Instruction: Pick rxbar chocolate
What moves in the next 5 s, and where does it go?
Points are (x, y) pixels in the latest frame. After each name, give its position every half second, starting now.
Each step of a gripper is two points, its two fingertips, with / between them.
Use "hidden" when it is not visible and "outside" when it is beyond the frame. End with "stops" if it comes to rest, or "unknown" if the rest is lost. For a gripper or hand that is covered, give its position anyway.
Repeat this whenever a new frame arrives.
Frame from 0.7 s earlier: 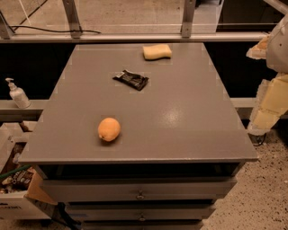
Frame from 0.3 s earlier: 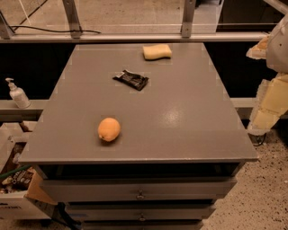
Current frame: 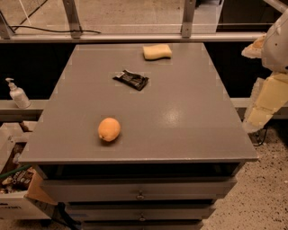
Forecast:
robot gripper: (249, 129)/(243, 53) (225, 115)/(219, 48) (205, 104)/(198, 43) (188, 96)/(179, 41) (174, 92)/(164, 41) (165, 92)/(154, 44) (156, 93)/(147, 46) (148, 95)/(140, 50) (146, 97)/(139, 54) (144, 95)/(139, 64) (144, 86)/(142, 73)

